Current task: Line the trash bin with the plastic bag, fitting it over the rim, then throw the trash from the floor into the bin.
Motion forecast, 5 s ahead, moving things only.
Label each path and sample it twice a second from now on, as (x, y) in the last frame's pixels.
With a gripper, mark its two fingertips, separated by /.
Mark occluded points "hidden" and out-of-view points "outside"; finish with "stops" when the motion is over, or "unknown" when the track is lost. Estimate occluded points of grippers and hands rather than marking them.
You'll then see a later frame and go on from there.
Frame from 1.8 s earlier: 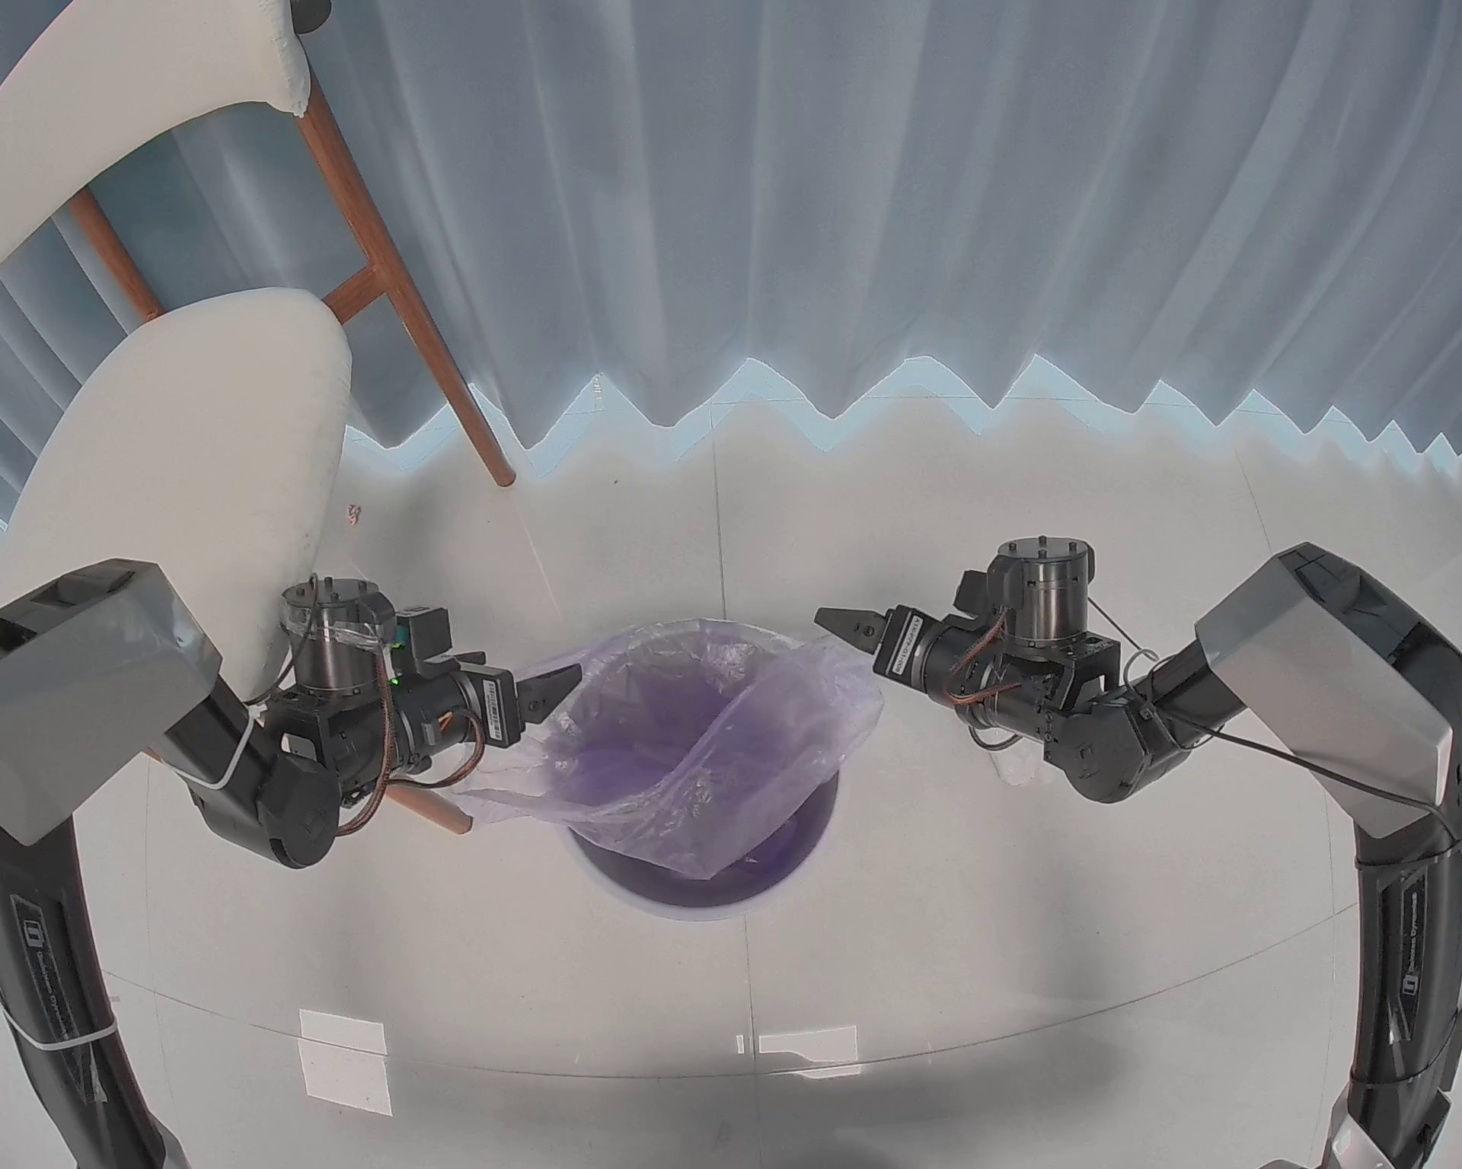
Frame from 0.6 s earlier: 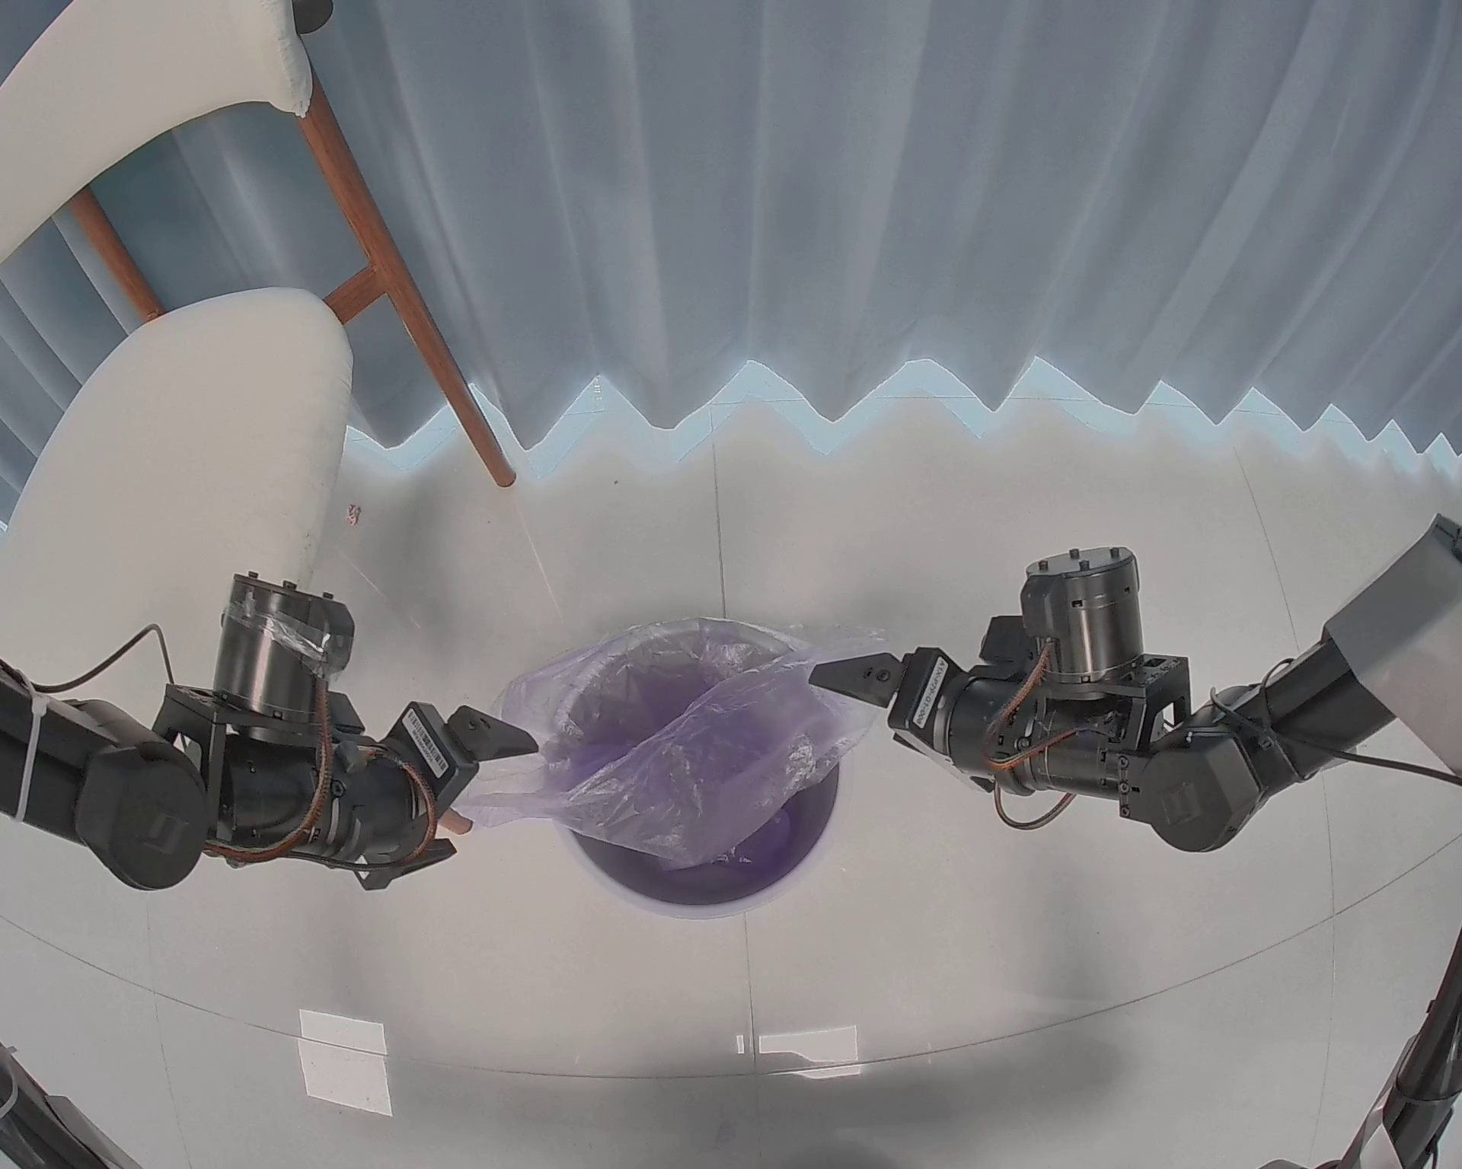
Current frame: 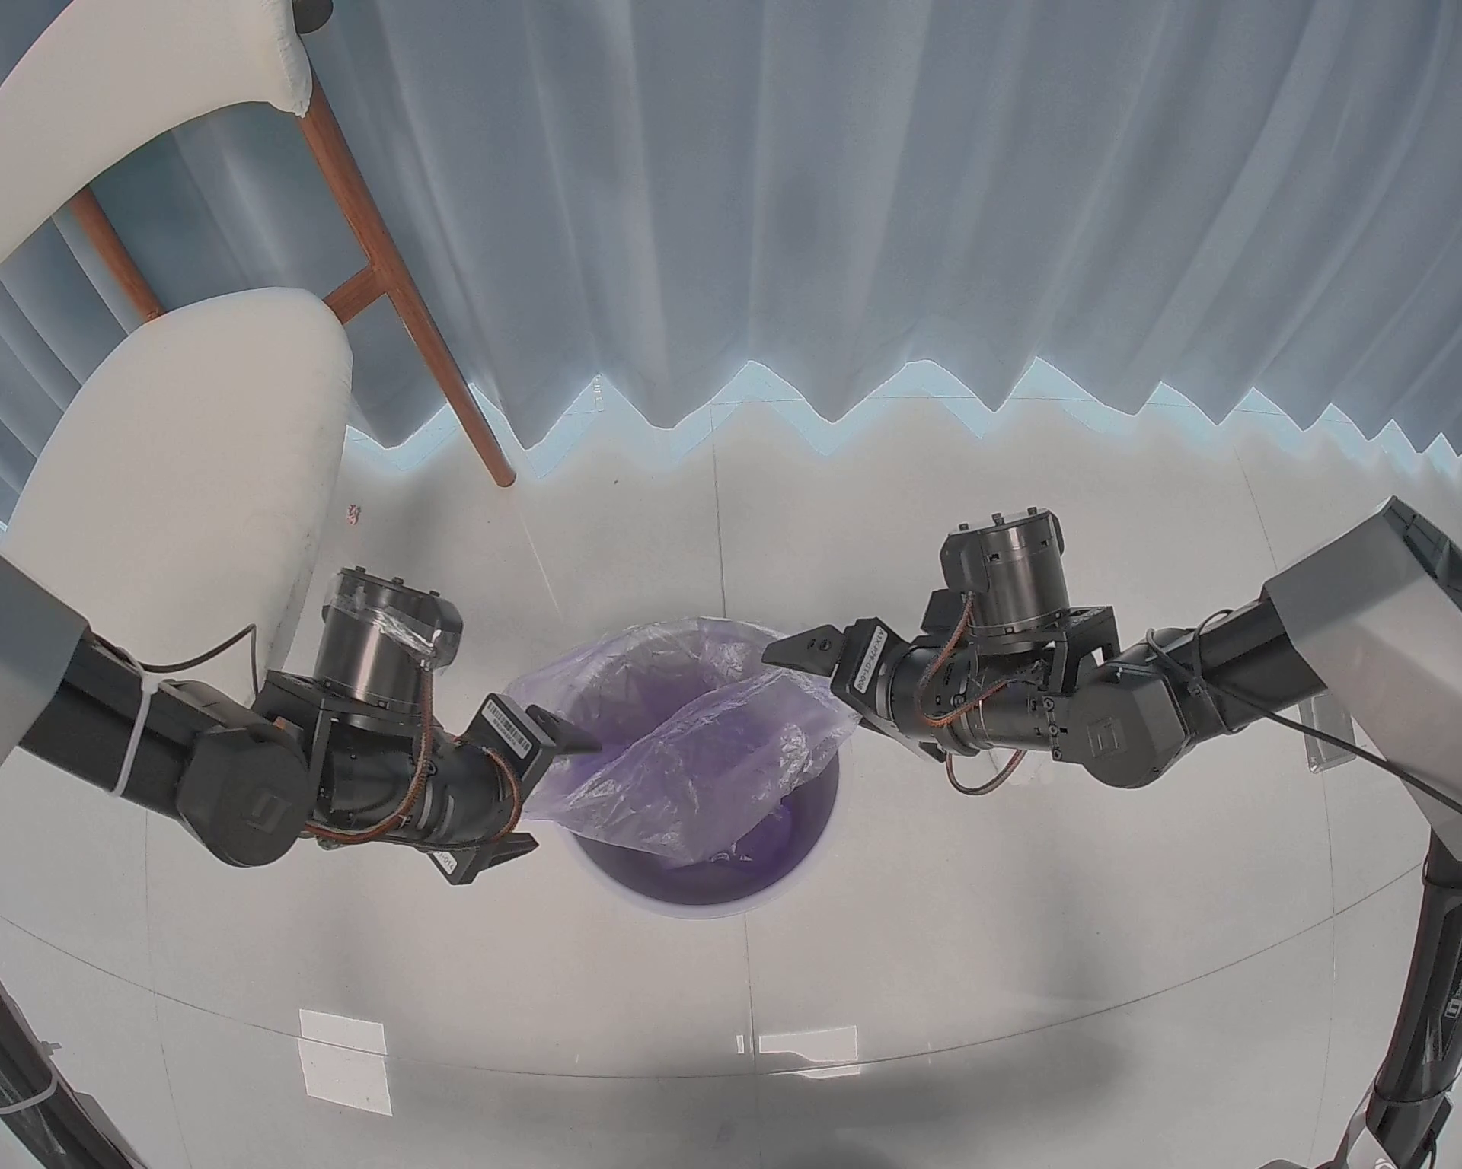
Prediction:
translucent purple plastic bag: (681, 742) (684, 762) (683, 770) (680, 772) (679, 770) (687, 778) stops
robot's left gripper: (535, 832)/(595, 743) (619, 850)/(623, 846) (620, 906)/(626, 903) (623, 910)/(628, 908) (597, 935)/(602, 934) (584, 957)/(589, 955) (598, 988)/(603, 987) (601, 991)/(607, 990) (615, 981)/(621, 980) (586, 970)/(687, 946) (557, 952)/(677, 923)
robot's right gripper: (768, 666)/(855, 726) (765, 714)/(862, 771) (736, 780)/(849, 829) (712, 758)/(807, 798) (798, 789)/(804, 792) (849, 838)/(855, 841) (865, 874)/(871, 877) (862, 884)/(868, 886) (842, 859)/(896, 880) (845, 776)/(942, 828) (825, 722)/(920, 765)

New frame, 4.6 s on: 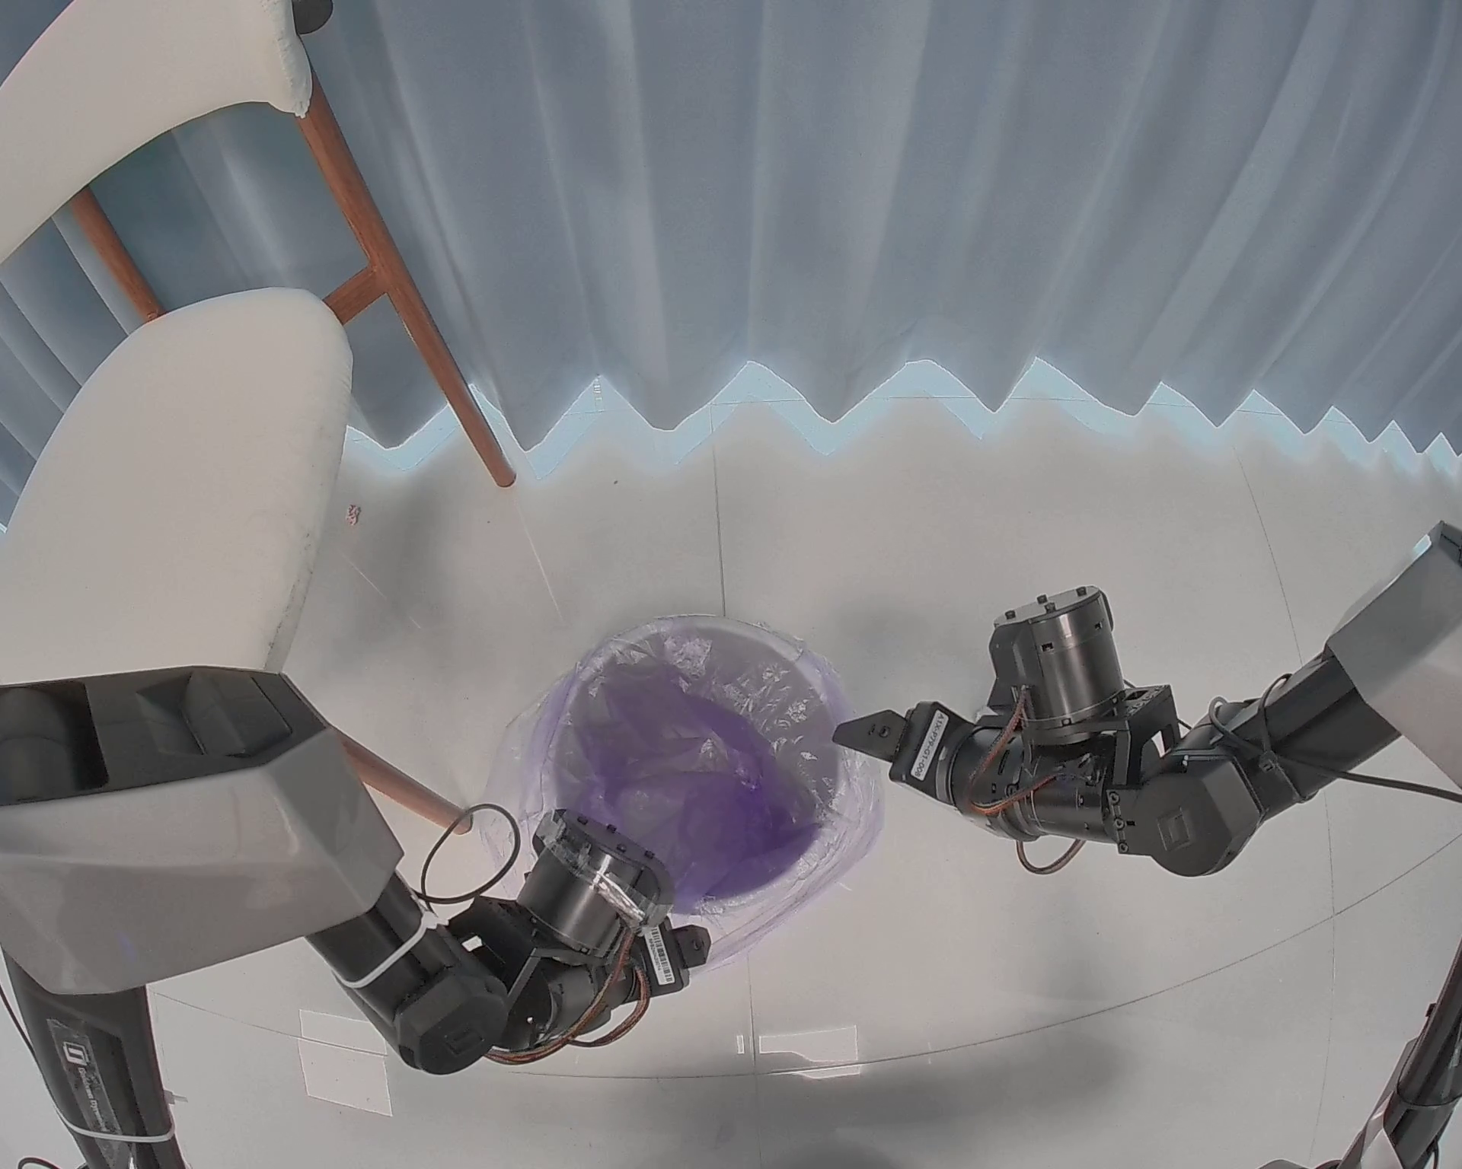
purple trash bin: (697, 767) (705, 759) (723, 724) (729, 681) (725, 686) (721, 698) stops
translucent purple plastic bag: (692, 785) (697, 784) (704, 749) (700, 701) (694, 707) stops
robot's left gripper: (586, 963)/(701, 935) (538, 943)/(661, 911) (483, 943)/(596, 907) (466, 983)/(576, 958) (473, 985)/(584, 963) (478, 994)/(591, 975) (480, 998)/(594, 980) (477, 1008)/(592, 993) (477, 1011)/(591, 997) (475, 1017)/(590, 1005) (480, 973)/(583, 950)
robot's right gripper: (839, 746)/(935, 797) (822, 719)/(913, 760) (864, 746)/(876, 752) (860, 709)/(872, 716) (862, 721)/(874, 726) (863, 740)/(874, 745) (838, 719)/(923, 759) (875, 739)/(885, 744) (893, 718)/(898, 720) (901, 727)/(905, 729) (876, 747)/(881, 750)

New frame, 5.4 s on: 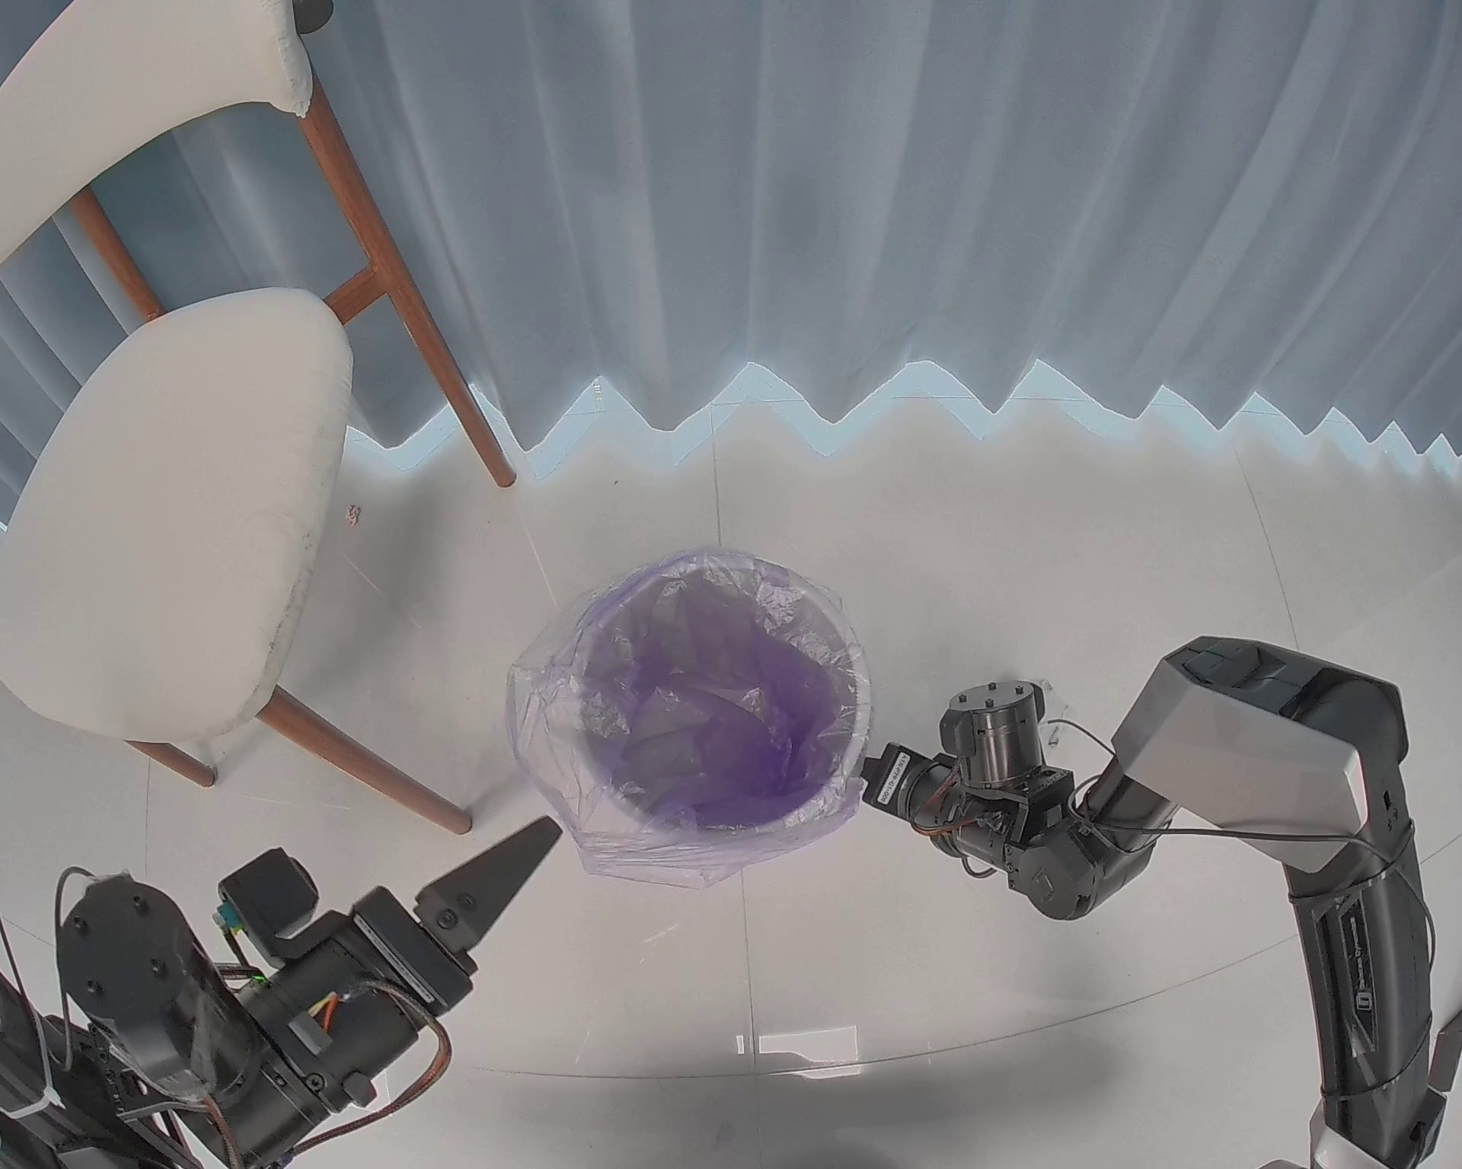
robot's left gripper: (484, 892)/(547, 829) (470, 865)/(493, 771) (492, 910)/(566, 851) (539, 861)/(634, 806) (550, 861)/(575, 846) (552, 904)/(556, 901) (551, 877)/(555, 875) (562, 862)/(566, 860) (533, 878)/(592, 841) (468, 922)/(559, 878) (346, 780)/(445, 754)
robot's right gripper: (859, 769)/(888, 782) (881, 758)/(963, 798) (1053, 741)/(1125, 791) (1152, 721)/(1209, 777) (1157, 739)/(1213, 792) (1151, 770)/(1207, 819) (1147, 790)/(1204, 837) (1134, 809)/(1194, 853) (1131, 834)/(1193, 875) (1087, 868)/(1157, 886) (964, 801)/(1041, 822)

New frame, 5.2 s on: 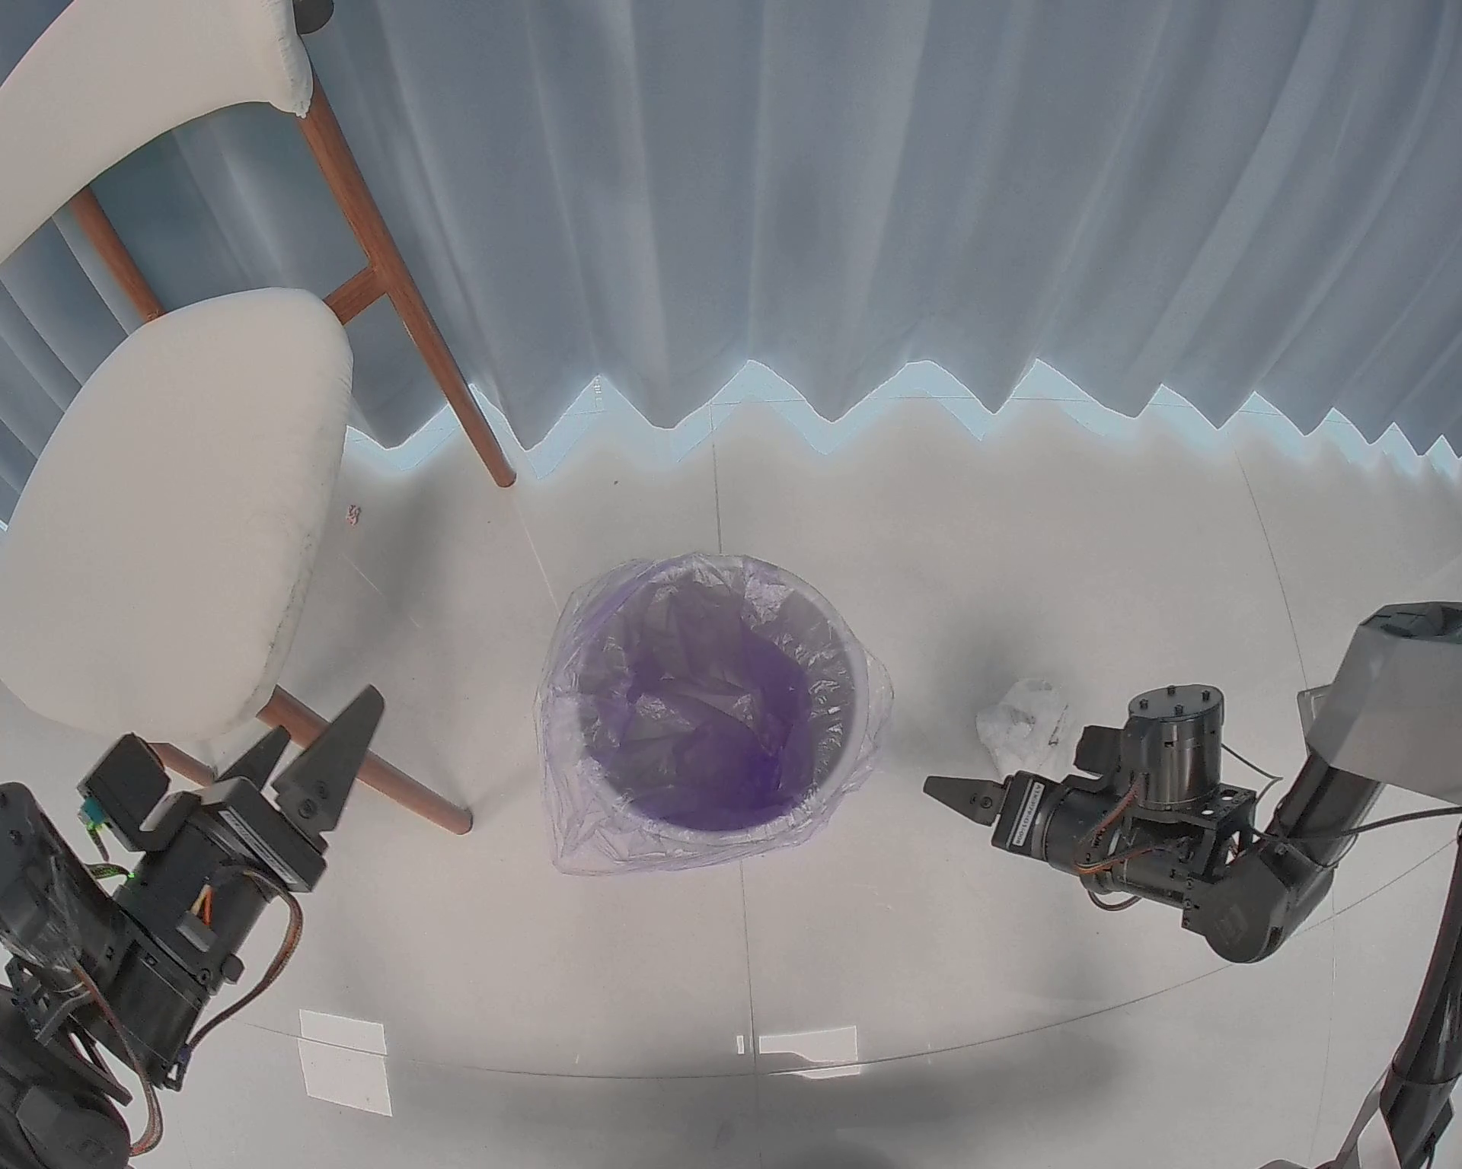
purple trash bin: (717, 701) (717, 701) (717, 701) (717, 701) (717, 701) (717, 701) (717, 701) (717, 701) (717, 701) (708, 714) (703, 738)
translucent purple plastic bag: (708, 712) (708, 712) (706, 712) (704, 712) (705, 711) (706, 710) (706, 710) (706, 710) (706, 710) (699, 721) (697, 749)
robot's left gripper: (279, 729)/(364, 694) (227, 705)/(305, 664) (227, 706)/(307, 667) (228, 708)/(309, 668) (231, 714)/(313, 675) (230, 715)/(312, 675) (229, 714)/(310, 674) (223, 712)/(303, 670) (204, 711)/(281, 665) (180, 706)/(253, 655) (183, 703)/(255, 653)
robot's right gripper: (929, 794)/(1006, 818) (879, 775)/(955, 804) (847, 765)/(924, 794) (873, 789)/(878, 790) (868, 784)/(873, 785) (870, 777)/(875, 778) (858, 778)/(944, 792) (918, 720)/(1008, 749) (822, 681)/(930, 706) (783, 746)/(885, 756) (821, 717)/(836, 718)

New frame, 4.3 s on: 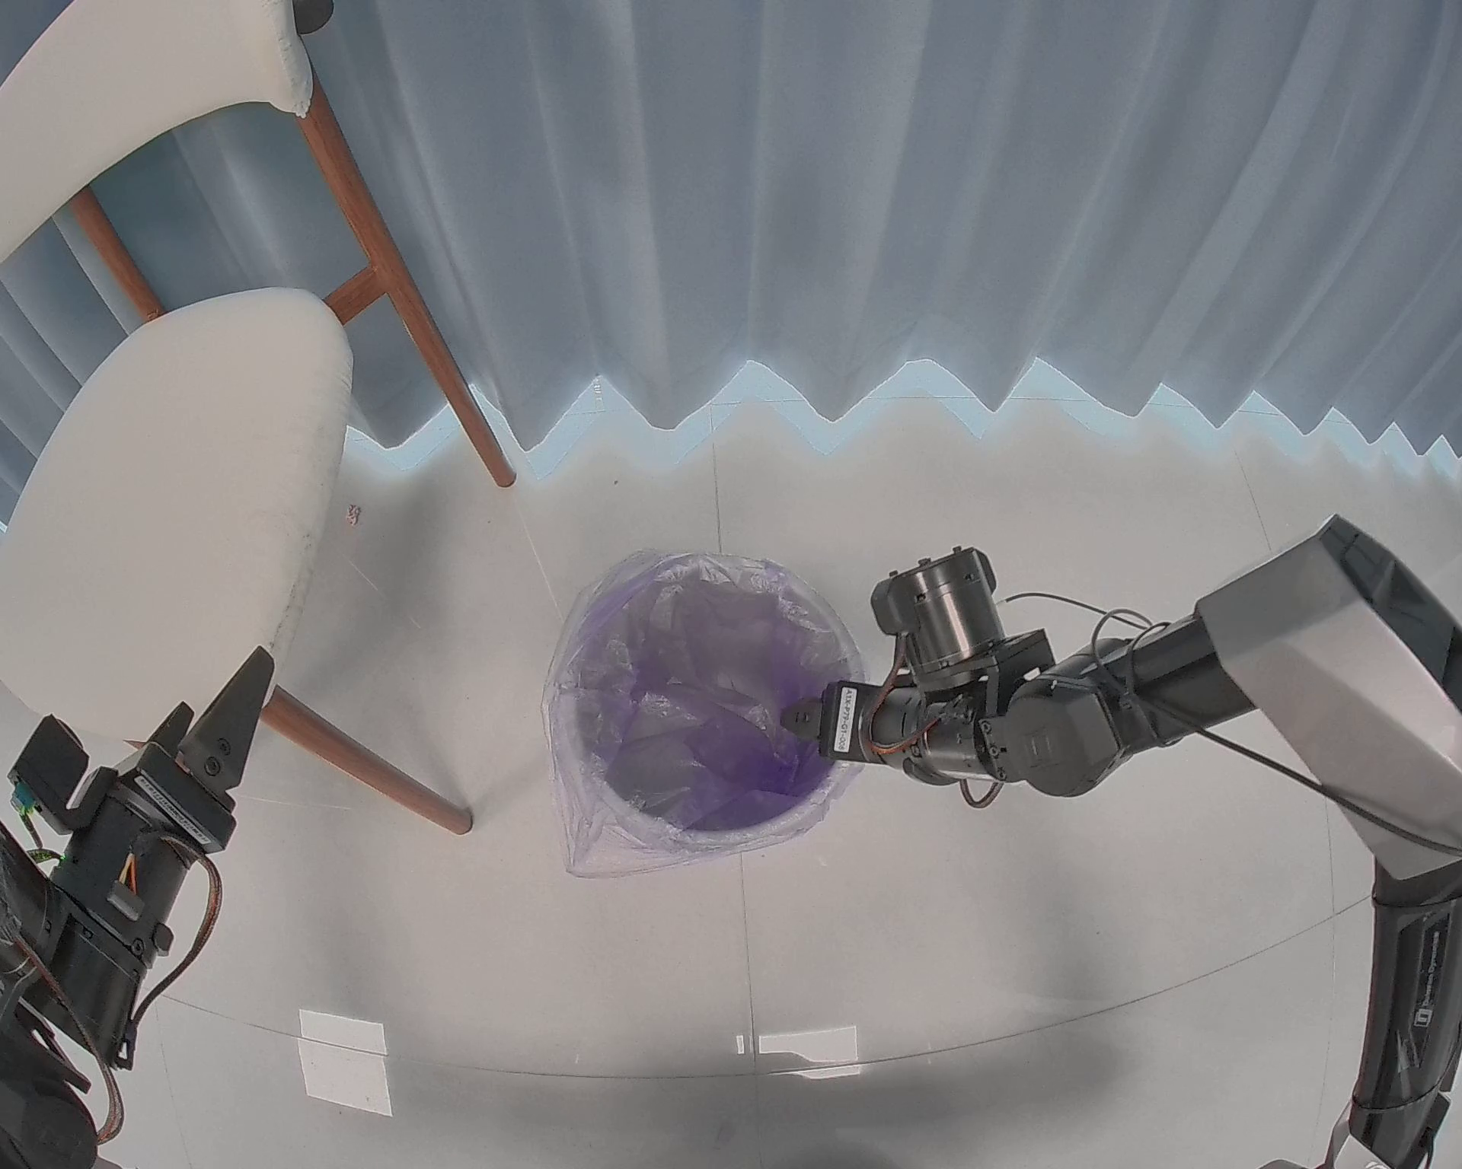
purple trash bin: (717, 701) (694, 733) (715, 746) (773, 771) (797, 774) (800, 774) (800, 774) (800, 774) (800, 774) (800, 774) (776, 788)
translucent purple plastic bag: (706, 710) (690, 738) (707, 766) (762, 788) (785, 792) (788, 792) (788, 792) (788, 792) (788, 792) (788, 792) (769, 802)
robot's left gripper: (184, 707)/(258, 657) (179, 705)/(252, 655) (209, 704)/(283, 663) (258, 728)/(339, 702) (306, 773)/(382, 745) (387, 859)/(467, 836) (507, 930)/(600, 910) (564, 927)/(643, 903) (572, 893)/(647, 914) (600, 846)/(673, 869) (617, 832)/(687, 854)
robot's right gripper: (790, 724)/(898, 737) (815, 739)/(828, 741) (829, 707)/(843, 704) (862, 695)/(873, 689) (849, 707)/(906, 669) (880, 648)/(962, 621) (982, 590)/(1066, 610) (1035, 620)/(1114, 640) (1029, 601)/(1108, 623) (1020, 582)/(1099, 605) (1019, 575)/(1097, 599)

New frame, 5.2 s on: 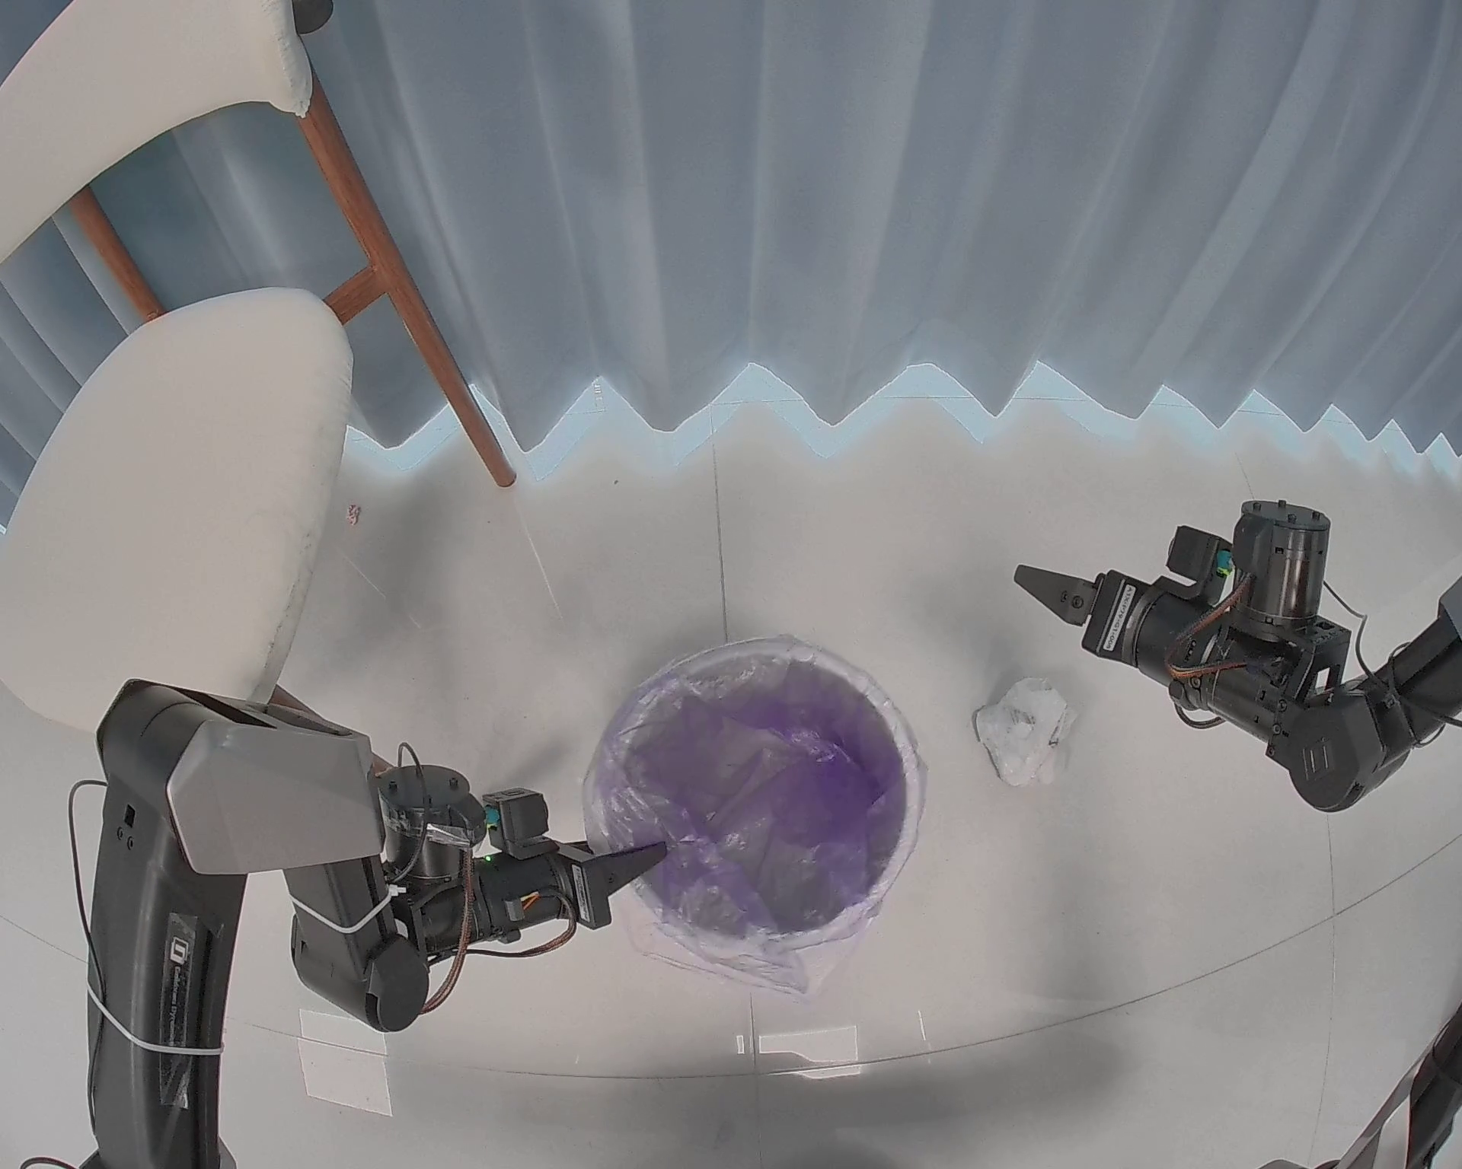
purple trash bin: (761, 797) (791, 867) (798, 812) (804, 775) (816, 774) stops
translucent purple plastic bag: (756, 808) (785, 867) (789, 822) (794, 790) stops
robot's left gripper: (634, 837)/(661, 845) (661, 814)/(673, 817) (655, 770)/(669, 770) (698, 751)/(716, 746) (651, 758)/(754, 724) (558, 828)/(657, 800) (610, 794)/(620, 792) (594, 810)/(599, 808) (554, 815)/(642, 779) (620, 779)/(630, 775) (616, 798)/(620, 796)
robot's right gripper: (1019, 582)/(1097, 605) (1020, 582)/(1098, 605) (1023, 589)/(1101, 611) (1024, 601)/(1102, 622) (1029, 610)/(1106, 630) (1025, 619)/(1103, 638) (1024, 622)/(1102, 640) (1025, 636)/(1102, 653) (1027, 638)/(1104, 654) (1029, 644)/(1106, 660) (1030, 649)/(1107, 665)

